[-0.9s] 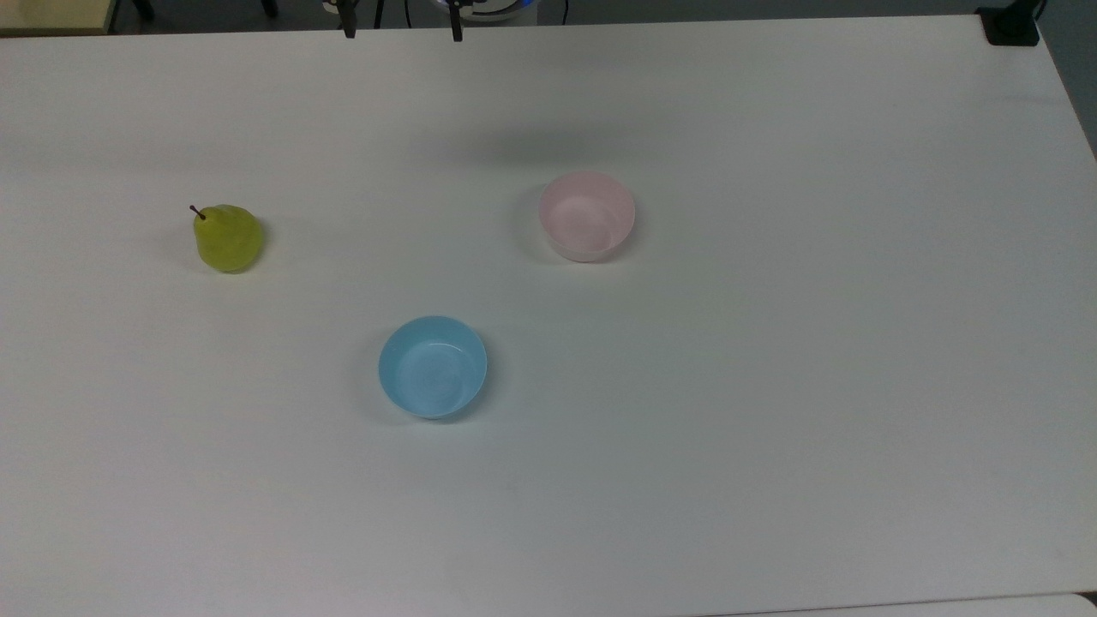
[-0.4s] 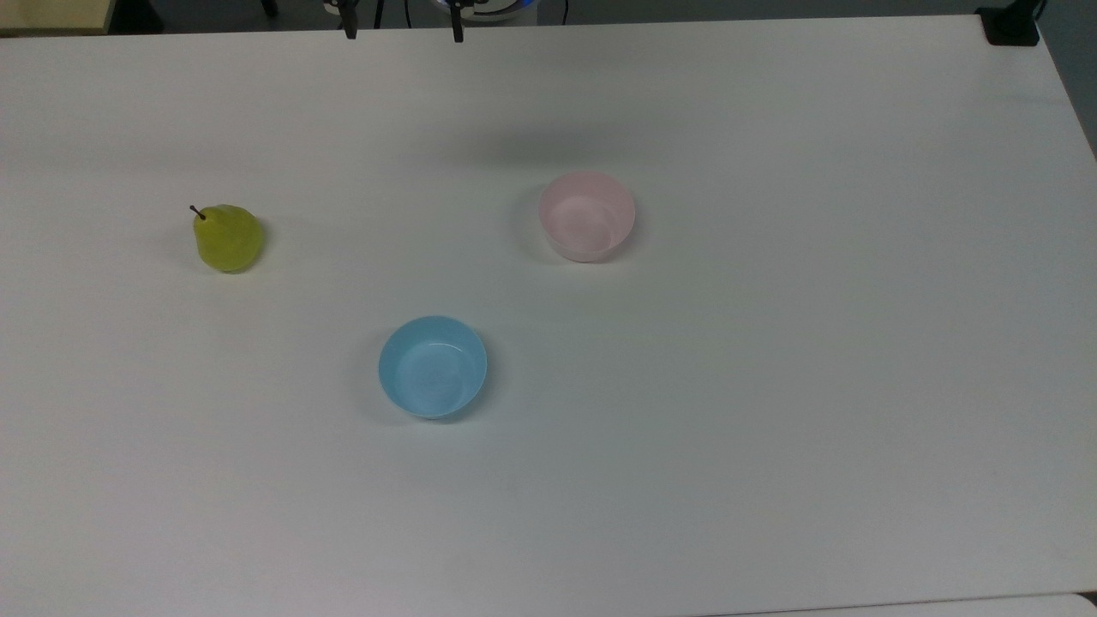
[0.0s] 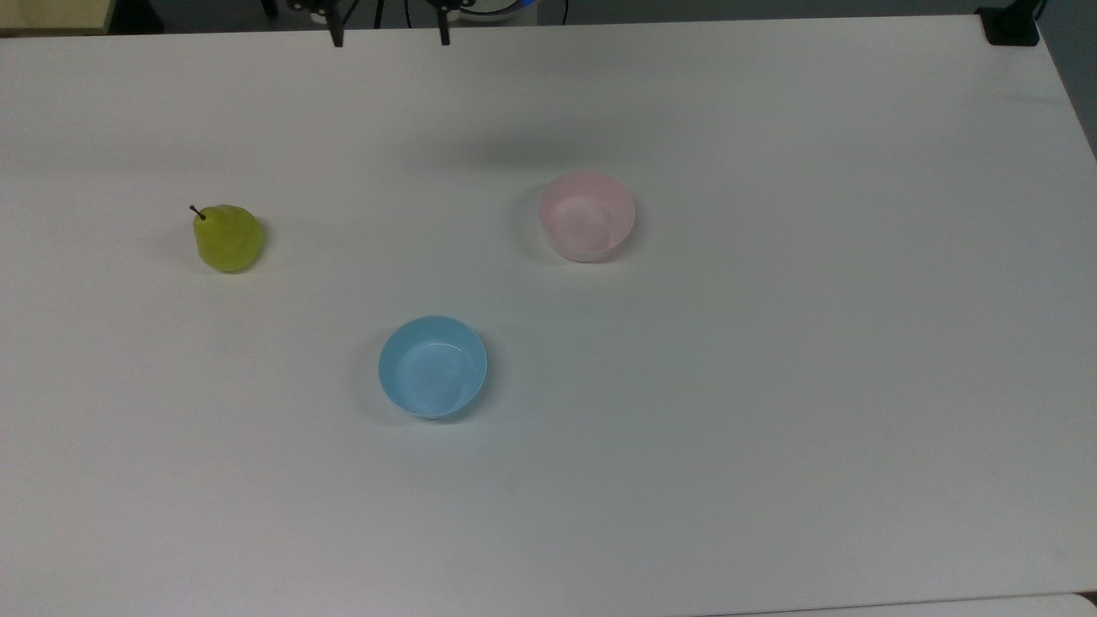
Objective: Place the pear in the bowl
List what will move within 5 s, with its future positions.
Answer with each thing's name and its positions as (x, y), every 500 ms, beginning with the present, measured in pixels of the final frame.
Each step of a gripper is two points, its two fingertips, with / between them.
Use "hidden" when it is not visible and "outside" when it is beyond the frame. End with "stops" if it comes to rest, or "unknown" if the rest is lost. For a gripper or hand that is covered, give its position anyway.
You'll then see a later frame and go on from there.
green pear: (228, 238) (228, 238) (228, 238) (228, 238) (227, 235) (269, 217) (410, 190) (507, 203) (579, 214) (581, 220) (582, 223)
black robot gripper: (338, 46)/(446, 45) (244, 99)/(344, 102) (185, 162)/(274, 169) (191, 209)/(263, 216) (193, 234)/(256, 241) (235, 217)/(299, 224) (378, 190)/(440, 195) (478, 203)/(537, 207) (552, 214)/(609, 217) (546, 207)/(615, 211) (508, 159)/(597, 162)

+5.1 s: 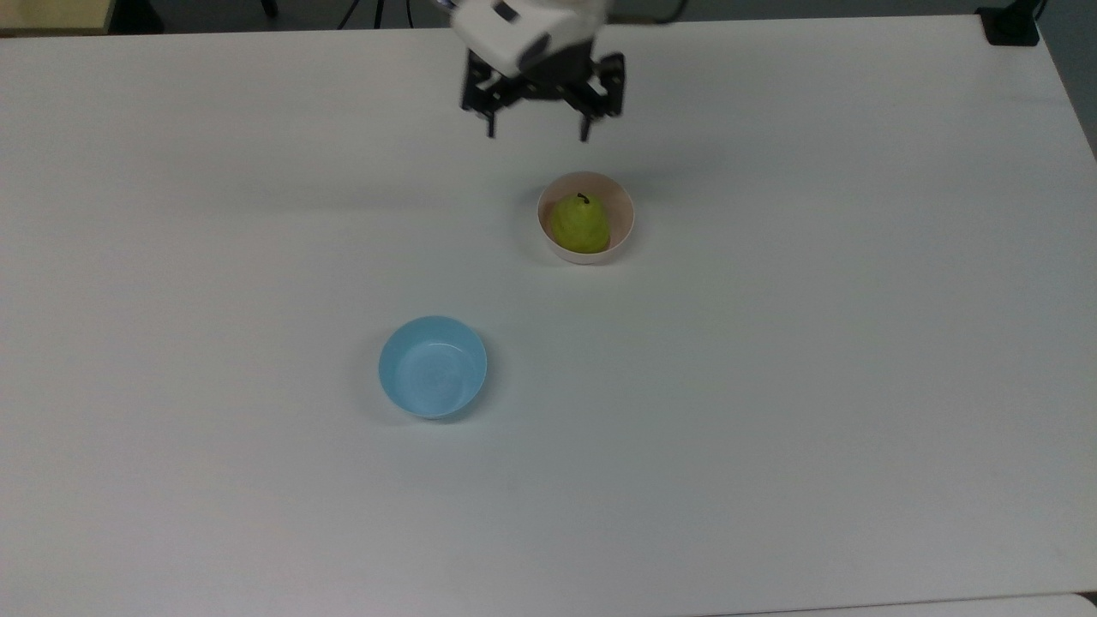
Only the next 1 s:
black robot gripper: (490, 137)/(583, 141) (387, 48)/(494, 50) (367, 15)/(477, 19)

